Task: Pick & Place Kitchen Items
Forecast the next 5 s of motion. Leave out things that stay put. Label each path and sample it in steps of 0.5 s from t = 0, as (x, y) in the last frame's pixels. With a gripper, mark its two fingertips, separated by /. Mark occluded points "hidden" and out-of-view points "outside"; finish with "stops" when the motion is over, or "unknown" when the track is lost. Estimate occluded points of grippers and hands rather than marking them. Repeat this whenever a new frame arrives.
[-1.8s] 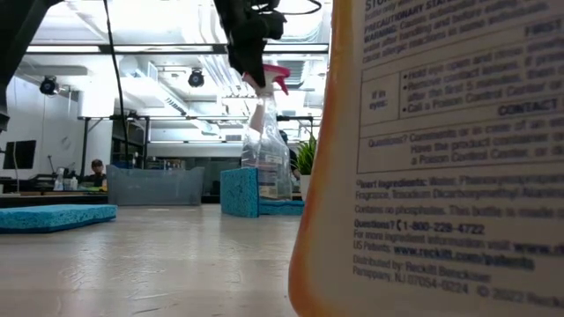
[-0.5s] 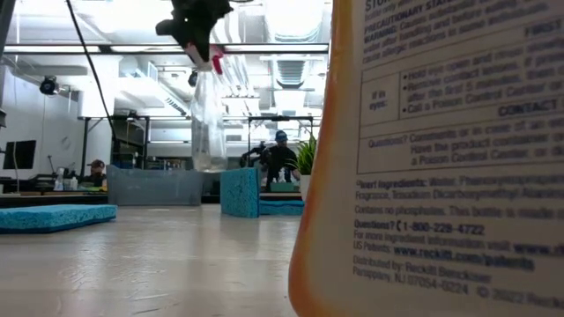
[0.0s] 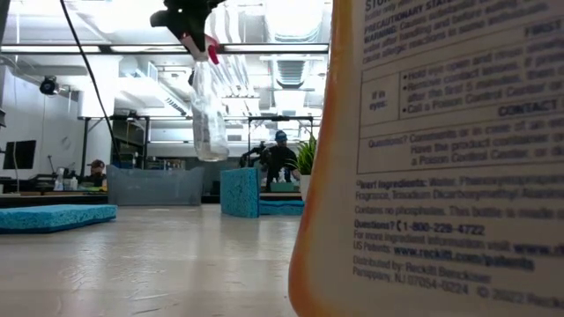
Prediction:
clear spray bottle with red trigger: (208, 106) (199, 101) (195, 93) (184, 106) (165, 131) (156, 141) (171, 144) (181, 148) stops
robot's left gripper: (191, 54)/(198, 51) (186, 53)/(193, 52) (177, 43)/(184, 42) (173, 55)/(180, 54) (162, 84)/(169, 85) (159, 90)/(167, 91) (170, 91)/(177, 91) (175, 105)/(182, 105) (174, 98)/(189, 97) (171, 86)/(187, 85) (200, 29)/(209, 19)

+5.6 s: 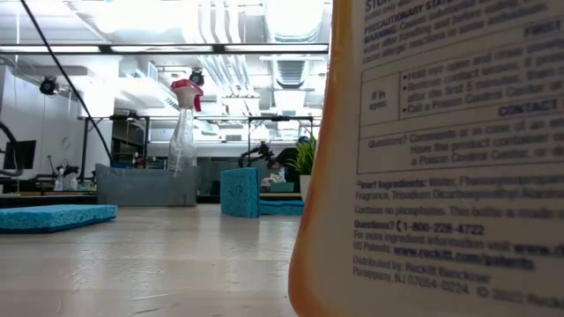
orange spray bottle: (441, 158) (441, 158) (441, 158) (441, 158) (441, 158) (441, 158) (441, 158) (441, 158) (441, 158) (441, 157) (423, 146)

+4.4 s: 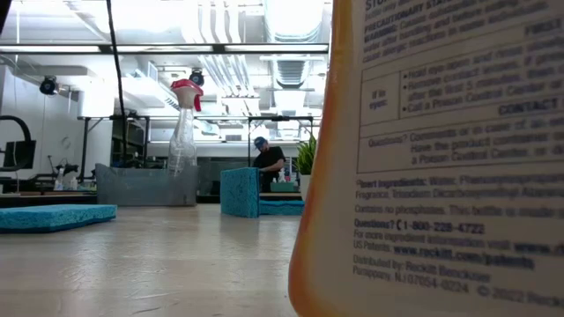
orange spray bottle: (441, 158) (442, 153) (344, 117) (246, 80) (207, 64) (210, 70) (165, 82) (152, 93) (149, 102) (146, 111) (152, 124)
robot's left gripper: outside outside outside outside outside outside (149, 7)/outside (136, 19)/(143, 15) (138, 37)/(147, 37) (153, 46)/(162, 46) (161, 60)/(170, 61)

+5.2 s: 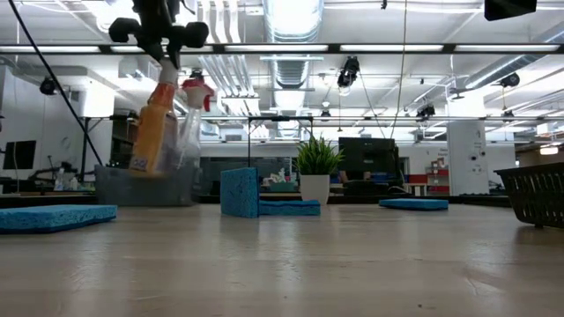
orange spray bottle: (155, 130) (159, 146) (162, 148) stops
gray plastic caddy: (144, 186) (153, 186) stops
robot's left gripper: (167, 65)/(175, 66) (168, 80)/(177, 81) (168, 85)/(185, 86) (154, 61)/(173, 60) (170, 4)/outside outside outside outside outside outside outside
robot's right gripper: (550, 3)/(484, 20) (551, 8)/(484, 24) (551, 9)/(484, 25) (552, 8)/(485, 25) (557, 6)/(487, 25) (562, 4)/(490, 24) stops

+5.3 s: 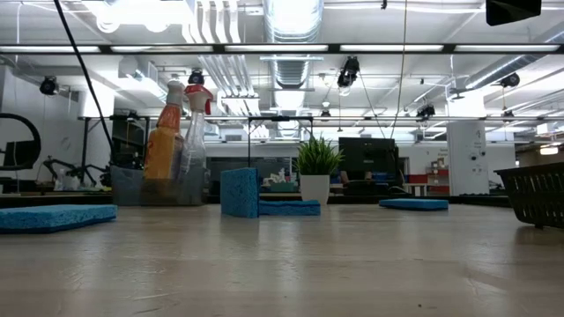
white cleaner bottle: hidden hidden (119, 44) (136, 50) (152, 56) (159, 80) (144, 111) (133, 113) (133, 116) (134, 130) (134, 150)
robot's left gripper: outside outside outside outside outside (135, 29)/(138, 19) (131, 68)/(139, 64) (127, 65)/(136, 65) (127, 72)/(136, 73) (130, 85)/(139, 86) (132, 106)/(141, 107)
robot's right gripper: (562, 4)/(490, 24) (561, 4)/(489, 24) (561, 4)/(489, 24) (562, 21)/(491, 37) stops

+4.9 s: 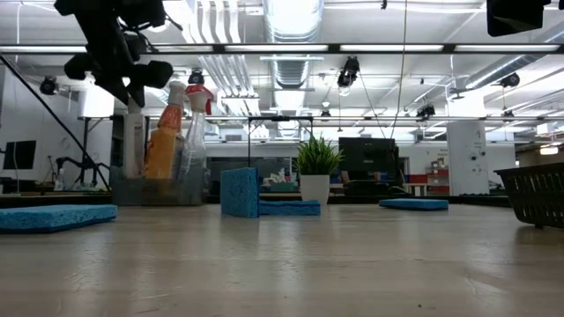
white cleaner bottle: (134, 147) (132, 164) stops
blue sponge: (240, 192) (240, 192) (240, 192) (240, 192) (240, 192) (240, 192) (240, 192) (240, 192) (240, 191) (246, 194) (251, 197)
robot's left gripper: (131, 102)/(140, 103) (129, 122)/(139, 123) (124, 123)/(143, 125) (135, 106)/(155, 107) (184, 59)/(197, 54) (191, 37)/(192, 26) (181, 41)/(175, 26) (182, 34)/(175, 22) (183, 27)/(177, 16) (180, 47)/(173, 35) (179, 42)/(173, 26)
robot's right gripper: (562, 24)/(491, 40) (562, 24)/(491, 40) (562, 24)/(491, 40) (562, 25)/(491, 41) (562, 36)/(491, 51) outside/(466, 14) (430, 18)/(406, 29) (325, 118)/(315, 121) (237, 174)/(245, 174) (236, 156)/(251, 154) (304, 199)/(304, 186)

